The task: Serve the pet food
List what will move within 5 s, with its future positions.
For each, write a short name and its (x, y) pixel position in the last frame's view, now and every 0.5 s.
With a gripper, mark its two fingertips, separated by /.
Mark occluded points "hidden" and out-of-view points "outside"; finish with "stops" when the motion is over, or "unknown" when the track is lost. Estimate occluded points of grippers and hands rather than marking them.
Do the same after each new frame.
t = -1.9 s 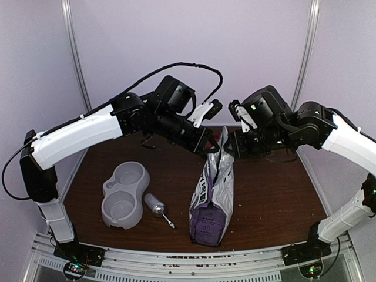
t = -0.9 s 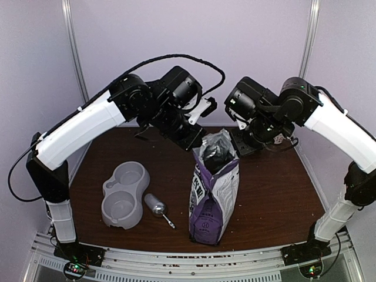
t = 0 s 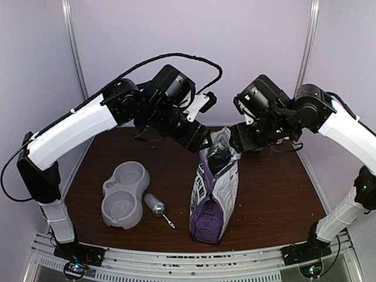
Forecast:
purple and white pet food bag: (214, 188) (214, 187) (213, 187) (214, 183) stops
robot's left gripper: (196, 135)/(210, 144) (202, 132)/(217, 143) (210, 136)/(214, 140) (204, 131)/(207, 133) (206, 132)/(207, 133) (207, 140)/(208, 140) (205, 139)/(205, 140) (198, 137)/(204, 142) (187, 128)/(200, 136) (184, 143)/(201, 147) (184, 147)/(203, 147)
robot's right gripper: (231, 143)/(248, 138) (229, 137)/(248, 133) (228, 140)/(237, 138) (231, 137)/(233, 137) (229, 138)/(234, 137) (230, 146)/(232, 146) (232, 147)/(233, 147) (229, 144)/(229, 144) (223, 132)/(238, 131) (232, 138)/(250, 139) (224, 148)/(246, 152)

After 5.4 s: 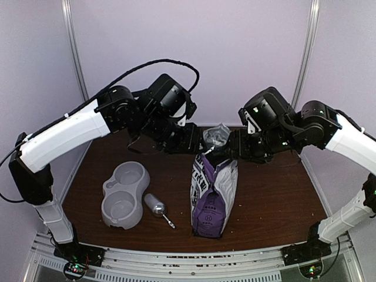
robot's left gripper: (189, 150)/(206, 150) (199, 151)/(199, 151) (195, 147)/(196, 147) (188, 148)/(189, 148) (186, 151)/(186, 151) (188, 152)/(189, 152) (190, 151)/(190, 151) (188, 151)/(188, 151) (181, 140)/(191, 144) (180, 117)/(199, 131) (197, 121)/(209, 133)
robot's right gripper: (223, 152)/(239, 155) (230, 154)/(230, 154) (233, 151)/(234, 151) (238, 147)/(239, 147) (239, 149)/(255, 146) (233, 139)/(256, 132) (232, 136)/(242, 133) (238, 136)/(238, 136) (233, 135)/(247, 133) (240, 129)/(260, 129) (228, 141)/(247, 144)

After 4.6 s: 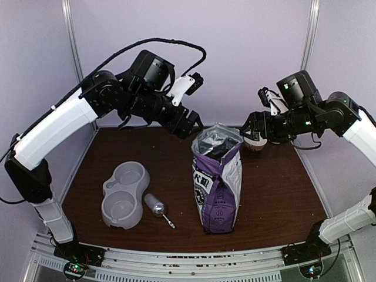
robot's left gripper: (183, 114)/(201, 128) (199, 125)/(208, 134) (199, 129)/(199, 129) (201, 131)/(202, 131) (184, 128)/(198, 135) (134, 140)/(155, 151) (100, 155)/(123, 164) (95, 163)/(117, 173) (93, 169)/(114, 179) stops
robot's right gripper: (240, 132)/(260, 134) (224, 146)/(241, 148) (238, 148)/(239, 148) (243, 146)/(253, 145) (232, 137)/(253, 134) (234, 104)/(254, 102) (183, 117)/(205, 108) (149, 157)/(169, 144) (146, 181)/(164, 168) (153, 197)/(170, 186) (149, 206)/(167, 196)

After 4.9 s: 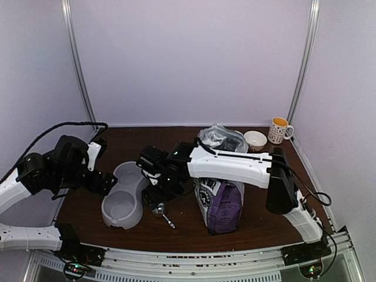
metal scoop: (157, 207) (157, 207) (157, 207) (157, 207) (156, 208) (156, 210) (156, 209) (162, 207) (154, 170) (158, 132) (157, 115)
robot's left gripper: (95, 169)/(116, 180) (95, 169)/(116, 180) (94, 169)/(116, 180) (91, 168)/(113, 178) (90, 167)/(111, 177) (90, 168)/(112, 178) (91, 168)/(113, 178) (93, 169)/(114, 179) (97, 170)/(117, 181) (125, 163)/(134, 172) (151, 149)/(151, 157)
robot's right gripper: (150, 206)/(168, 196) (148, 210)/(166, 201) (149, 195)/(169, 184) (136, 208)/(158, 199) (145, 205)/(165, 197) (146, 213)/(162, 205) (151, 212)/(163, 204) (156, 210)/(169, 202) (147, 173)/(163, 166) (146, 125)/(164, 122) (149, 115)/(167, 115)

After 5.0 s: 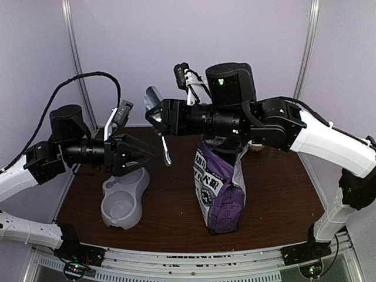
metal scoop: (156, 115) (157, 114) (164, 110) (165, 114) (166, 121) (164, 126) (163, 127) (174, 132) (182, 143) (188, 145) (193, 147)
robot's left gripper: (155, 150)/(155, 158) (168, 150)/(166, 155) (170, 150)/(170, 151) (170, 154)/(169, 154) (166, 162)/(166, 163) (159, 162)/(160, 163) (153, 157)/(154, 159) (156, 158)/(157, 160) (157, 161)/(159, 164) (162, 160)/(163, 163) (163, 161)/(164, 164)
robot's right gripper: (148, 115)/(165, 115) (147, 113)/(163, 116) (154, 107)/(168, 112) (157, 110)/(170, 114) (163, 110)/(185, 115) (179, 113)/(204, 117) (207, 119)/(232, 123) (225, 114)/(247, 120) (221, 128)/(242, 134) (204, 131)/(221, 135) (202, 137)/(213, 138)

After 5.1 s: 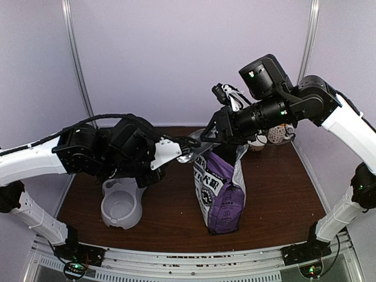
metal scoop: (193, 147) (194, 147) (195, 147) (200, 143) (207, 136) (213, 128) (213, 115) (210, 108) (205, 97) (191, 98) (178, 108)
robot's left gripper: (164, 161)/(165, 164) (164, 160)/(165, 163) (164, 159)/(166, 162) (165, 158)/(166, 161) (158, 144)/(168, 167) (144, 133)/(162, 163) (128, 133)/(147, 154) (119, 135)/(134, 145) (125, 120)/(132, 123) (137, 111)/(134, 111) (144, 110)/(140, 108)
robot's right gripper: (202, 138)/(211, 139) (203, 142)/(208, 143) (203, 143)/(207, 143) (207, 146)/(209, 145) (219, 133)/(220, 133) (227, 126)/(229, 126) (229, 113)/(230, 114) (225, 107)/(227, 108) (219, 98)/(220, 98) (206, 96)/(206, 96) (190, 109)/(191, 110)

